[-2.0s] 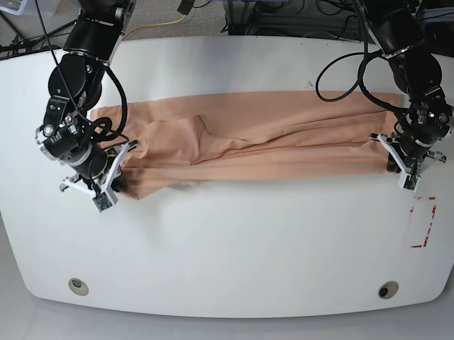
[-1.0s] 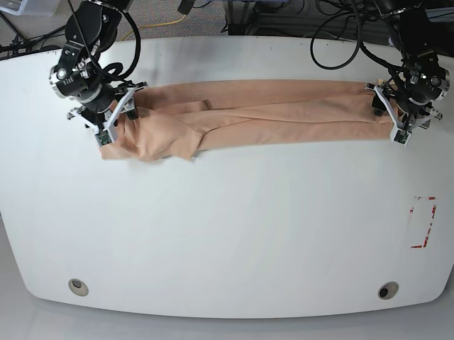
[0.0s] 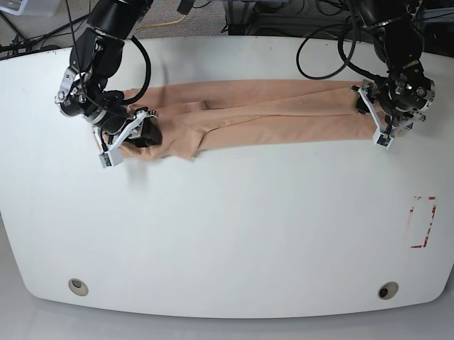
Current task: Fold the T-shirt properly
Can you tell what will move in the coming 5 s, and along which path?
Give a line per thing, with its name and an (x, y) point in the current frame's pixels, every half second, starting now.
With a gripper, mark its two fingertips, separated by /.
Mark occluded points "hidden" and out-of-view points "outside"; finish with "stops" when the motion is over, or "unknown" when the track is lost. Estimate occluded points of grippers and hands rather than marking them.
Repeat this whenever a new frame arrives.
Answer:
peach T-shirt with yellow emoji print: (240, 117) (240, 119) (246, 120) (247, 120) (247, 120) (247, 120) (247, 119) (238, 124) (226, 127) (221, 127) (219, 128)
robot's left gripper: (385, 124)/(363, 115) (387, 126)/(367, 118) (414, 142)/(392, 138) (414, 134)/(388, 133) (418, 120)/(395, 122) (404, 128)/(386, 129) (396, 123)/(394, 123) (366, 139)/(363, 138) (312, 156)/(309, 155) (276, 154)/(273, 152) (265, 170)/(252, 161)
robot's right gripper: (159, 142)/(149, 144) (107, 136)/(99, 136) (106, 149)/(96, 152) (162, 133)/(153, 136) (166, 134)/(157, 138) (167, 132)/(157, 136) (169, 129)/(160, 133) stops

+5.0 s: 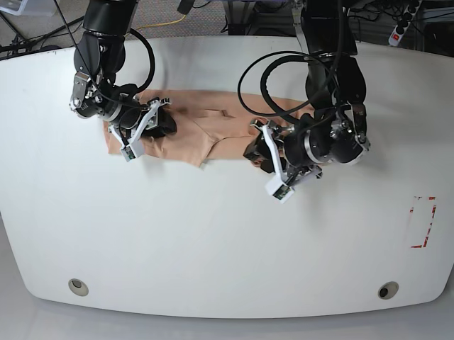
peach T-shirt with yellow emoji print: (219, 128) (217, 128) (217, 128) (217, 128) (222, 128) (221, 128) (225, 129) (238, 130) (251, 133) (257, 136) (261, 138)
robot's left gripper: (265, 170)/(252, 161) (231, 171)/(220, 156) (317, 154)/(310, 150) (325, 145)/(324, 144) (327, 133)/(325, 132) (359, 148)/(357, 147) (342, 140)/(341, 139) (329, 140)/(327, 139) (313, 140)/(312, 139) stops
robot's right gripper: (171, 132)/(162, 134) (170, 133)/(162, 136) (154, 151)/(138, 155) (109, 132)/(88, 126) (140, 133)/(123, 129) (137, 132)/(135, 132) (139, 142)/(137, 142) (181, 139)/(179, 140) (237, 151)/(235, 152) (272, 150)/(270, 151) (301, 149)/(289, 157)

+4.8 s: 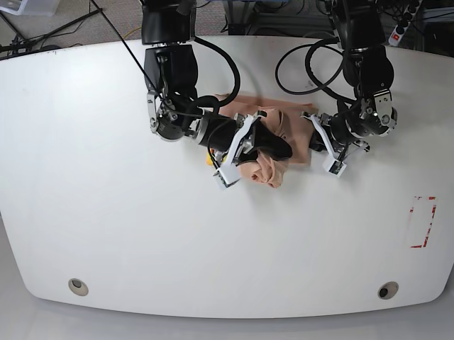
peach T-shirt with yellow emoji print: (261, 138) (262, 137) (263, 136) (262, 136) (262, 136) (261, 138) (259, 142) (262, 152) (279, 151) (293, 150) (289, 147)
robot's left gripper: (312, 138)/(310, 137) (312, 139)/(310, 138) (396, 150)/(394, 149) (420, 142)/(418, 142) (342, 156)/(340, 155) (293, 119)/(291, 118) (303, 127)/(302, 126) (310, 169)/(309, 168) (315, 185)/(313, 184) (327, 200)/(321, 194) (302, 167)/(287, 155)
robot's right gripper: (284, 158)/(282, 159) (308, 139)/(286, 156) (274, 131)/(262, 143) (270, 138)/(262, 144) (236, 164)/(226, 170) (208, 192)/(198, 196) (219, 180)/(210, 186) (207, 146)/(198, 152) (245, 125)/(236, 132) (265, 111)/(257, 119) (215, 137)/(206, 143)

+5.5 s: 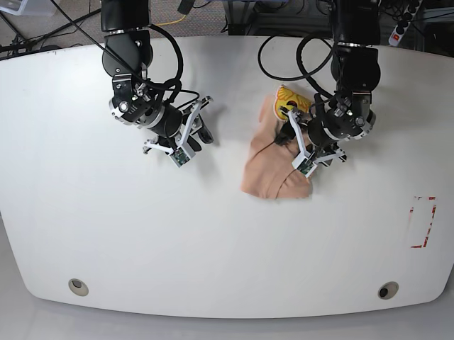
peach T-shirt with yellow emoji print: (284, 145) (353, 140) (422, 136) (450, 133) stops
robot's left gripper: (299, 157)/(281, 144) (385, 157)/(367, 150) (453, 137)/(438, 135) outside (437, 178)/(418, 171) (380, 172)/(357, 170) (366, 102)/(342, 100) (355, 22)/(332, 18) outside outside outside
robot's right gripper: (208, 143)/(198, 150) (207, 140)/(198, 147) (209, 148)/(199, 155) (208, 139)/(198, 146) (184, 156)/(173, 162) (154, 162)/(143, 167) (131, 102)/(121, 104) (132, 29)/(122, 31) outside outside (169, 13)/(161, 11)

